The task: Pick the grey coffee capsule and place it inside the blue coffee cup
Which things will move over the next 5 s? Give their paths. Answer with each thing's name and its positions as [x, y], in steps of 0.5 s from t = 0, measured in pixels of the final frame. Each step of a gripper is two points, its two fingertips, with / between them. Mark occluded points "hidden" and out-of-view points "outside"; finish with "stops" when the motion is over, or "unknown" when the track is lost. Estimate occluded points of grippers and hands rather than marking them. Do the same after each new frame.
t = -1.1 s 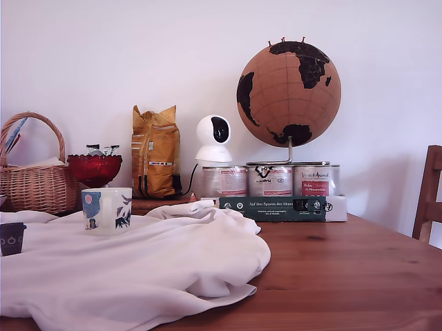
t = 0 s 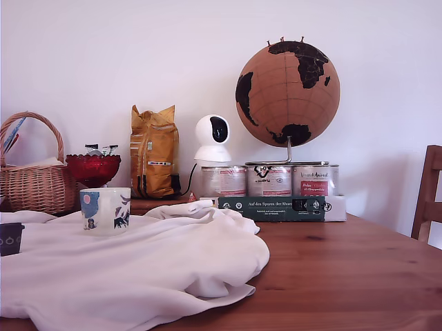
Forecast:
grey coffee capsule: [10, 239] [10, 239] [10, 239] [10, 239] [10, 237] [11, 232] [39, 198] [81, 163] [106, 151] [106, 172] hidden
gripper: outside outside outside outside outside/[27, 229] [8, 238]/[24, 237] [33, 184]/[47, 180] [100, 148]/[111, 145] [108, 143]/[119, 142] [110, 176]/[121, 175] [99, 192]/[120, 189]

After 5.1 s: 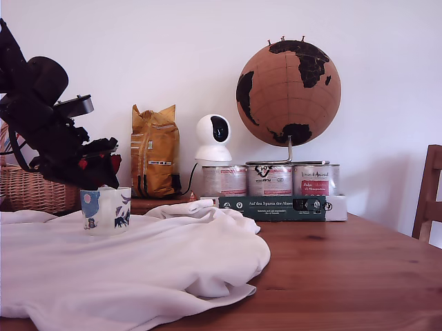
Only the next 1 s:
gripper: [100, 191]/[119, 188] [81, 104]/[85, 104] [57, 80]/[58, 80]

